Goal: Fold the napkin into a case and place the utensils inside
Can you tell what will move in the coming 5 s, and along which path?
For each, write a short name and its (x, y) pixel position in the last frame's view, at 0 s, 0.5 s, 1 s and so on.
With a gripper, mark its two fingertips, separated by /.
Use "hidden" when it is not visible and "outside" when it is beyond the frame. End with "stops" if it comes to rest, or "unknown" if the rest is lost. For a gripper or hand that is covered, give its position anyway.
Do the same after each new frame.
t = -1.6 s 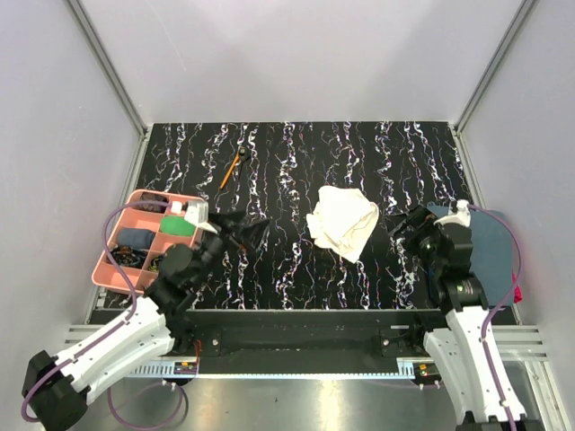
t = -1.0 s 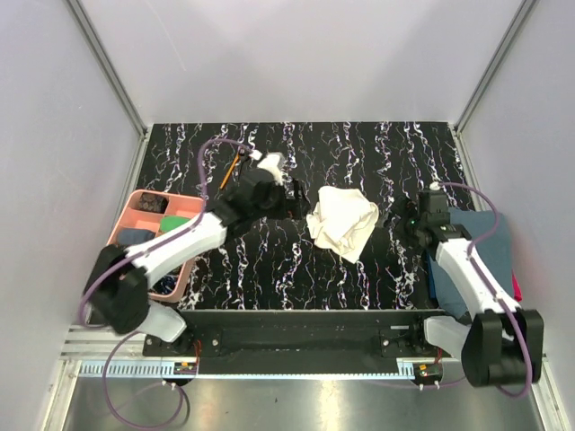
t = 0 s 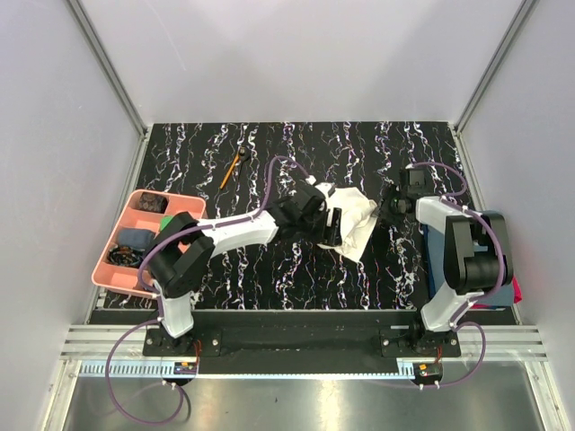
white cloth napkin: (345, 221) (350, 215) (356, 209) (357, 212) (351, 227) (356, 236) (358, 238) (363, 231) (370, 224) (363, 239) (342, 228)
robot's left gripper: (320, 238)/(341, 242) (326, 224)/(346, 229) (330, 222)/(330, 222) (303, 183)/(303, 183) (281, 209)/(283, 210) (287, 219)/(309, 221) (316, 226)/(334, 225) (318, 225)/(318, 225) (294, 181)/(294, 181) (291, 179)/(291, 179) (270, 163)/(270, 163)
robot's right gripper: (373, 215)/(382, 220) (373, 215)/(373, 215) (382, 202)/(382, 202) (423, 190)/(423, 190) (407, 215)/(407, 215) (396, 223)/(396, 223) (398, 222)/(398, 222) (404, 212)/(404, 212) (456, 194)/(456, 194) (457, 178)/(457, 178) (382, 149)/(382, 149)

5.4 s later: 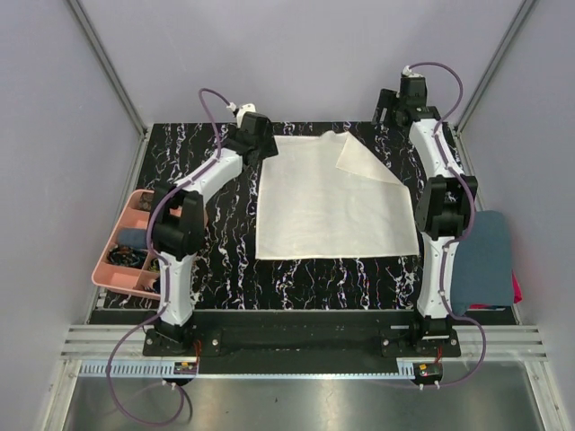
white cloth napkin: (330, 200) (330, 200) (330, 202) (329, 228) (329, 228) (329, 228) (329, 228) (329, 228) (332, 226) stops
robot's left gripper: (248, 155)/(270, 149) (280, 196)/(298, 193) (268, 230)/(285, 226) (263, 265)/(283, 262) (278, 233)/(296, 229) (276, 238)/(295, 235) (275, 239)/(293, 236) (274, 240)/(292, 237) (273, 241)/(291, 238) (265, 236)/(287, 232) (258, 215)/(279, 207)
robot's right gripper: (376, 121)/(399, 126) (369, 178)/(391, 187) (351, 216)/(372, 222) (353, 240)/(377, 247) (343, 173)/(351, 173) (330, 181)/(340, 180) (328, 189)/(335, 188) (332, 186)/(335, 186) (348, 163)/(348, 163) (387, 134)/(414, 135) (372, 204)/(399, 213)

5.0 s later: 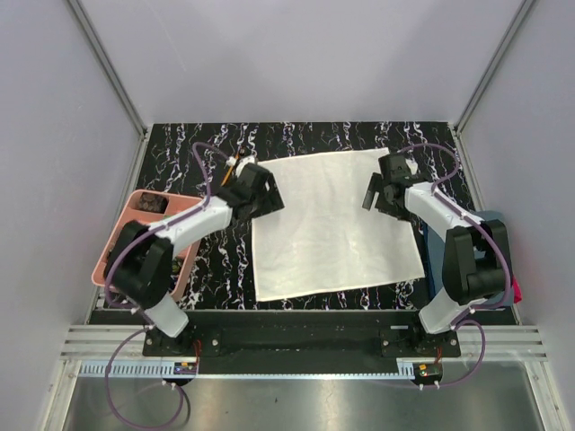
white cloth napkin: (333, 224) (333, 223) (320, 214) stops
robot's left gripper: (259, 212)/(280, 204) (262, 194)/(279, 185) (251, 178)/(266, 166) (258, 194)/(278, 185) (256, 238)/(276, 233) (248, 237)/(268, 233) (238, 242)/(259, 236) (228, 266)/(246, 258) (232, 276)/(247, 269) (229, 282)/(243, 275) (236, 275)/(241, 272)
robot's right gripper: (371, 209)/(398, 217) (368, 227)/(395, 237) (368, 221)/(395, 232) (390, 238)/(411, 253) (398, 258)/(406, 266) (400, 267)/(408, 275) (402, 270)/(406, 275) (404, 273)/(404, 273) stops

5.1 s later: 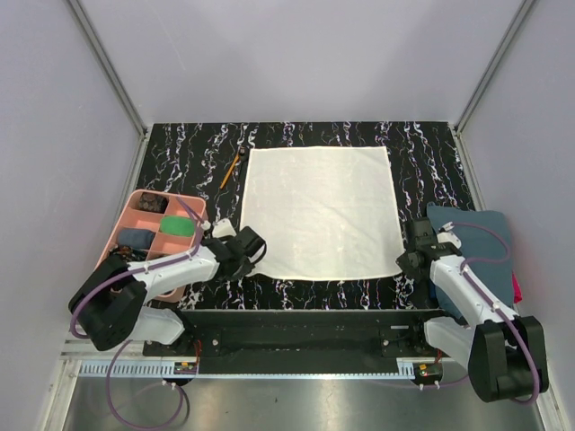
white cloth napkin: (320, 214) (320, 214) (320, 214) (320, 214) (321, 213) (335, 202) (347, 224) (335, 234) (321, 217) (321, 205) (320, 215)
robot's left gripper: (241, 271)/(243, 271) (241, 266)/(242, 266) (233, 277)/(249, 272) (234, 280)/(244, 276) (241, 272)/(241, 272) (255, 217)/(255, 217) (218, 172)/(218, 172) (233, 118)/(233, 118) (250, 141)/(250, 141) (249, 145)/(249, 145) (247, 194)/(247, 194)
robot's right gripper: (405, 269)/(405, 269) (406, 262)/(406, 262) (405, 263)/(405, 263) (404, 265)/(404, 265) (404, 265)/(404, 265) (416, 216)/(416, 216) (474, 207)/(474, 207) (449, 150)/(449, 150) (399, 152)/(399, 152) (393, 153)/(393, 153) (389, 210)/(389, 210)

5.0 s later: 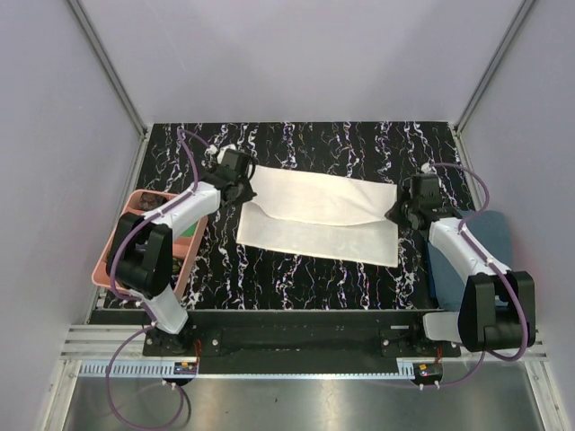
white cloth napkin: (320, 216) (320, 222) (322, 225) (323, 228) (325, 233) (324, 228) (322, 218) (324, 221) (325, 224) (325, 224) (325, 217)
robot's left gripper: (247, 197)/(247, 197) (232, 215)/(232, 215) (232, 226)/(232, 226) (237, 230)/(237, 230) (238, 231)/(238, 231) (237, 245)/(237, 245) (238, 238)/(238, 238) (237, 226)/(237, 226) (237, 226)/(237, 226) (242, 241)/(242, 241) (242, 235)/(242, 235)
robot's right gripper: (388, 215)/(388, 215) (392, 230)/(392, 230) (394, 246)/(394, 246) (399, 257)/(399, 257) (404, 261)/(404, 261) (396, 252)/(396, 252) (402, 223)/(402, 223) (409, 215)/(409, 215) (410, 233)/(410, 233) (407, 249)/(407, 249) (408, 241)/(408, 241)

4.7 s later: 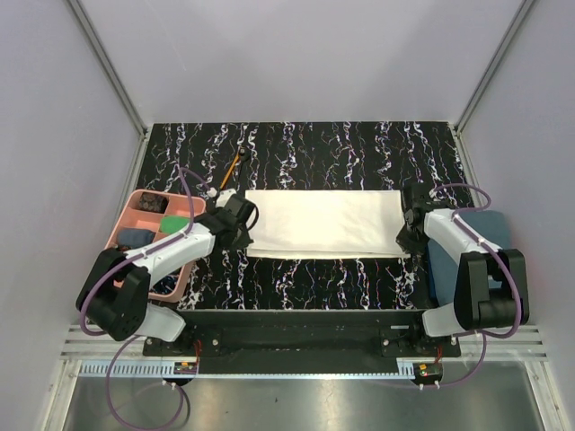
white cloth napkin: (325, 224) (325, 212) (325, 205) (326, 215) (326, 222) (327, 224) (328, 227) stops
robot's left gripper: (242, 243)/(242, 243) (245, 201)/(245, 201) (240, 147)/(240, 147) (250, 165)/(250, 165) (250, 223)/(250, 223) (242, 236)/(242, 236) (243, 243)/(243, 243) (245, 249)/(245, 249) (246, 251)/(246, 251) (249, 262)/(249, 262) (251, 263)/(251, 263)
robot's right gripper: (407, 251)/(407, 251) (410, 201)/(410, 201) (393, 142)/(393, 142) (396, 168)/(396, 168) (403, 227)/(403, 227) (407, 241)/(407, 241) (409, 252)/(409, 252) (408, 257)/(408, 257) (408, 256)/(408, 256) (412, 245)/(412, 245) (413, 251)/(413, 251)

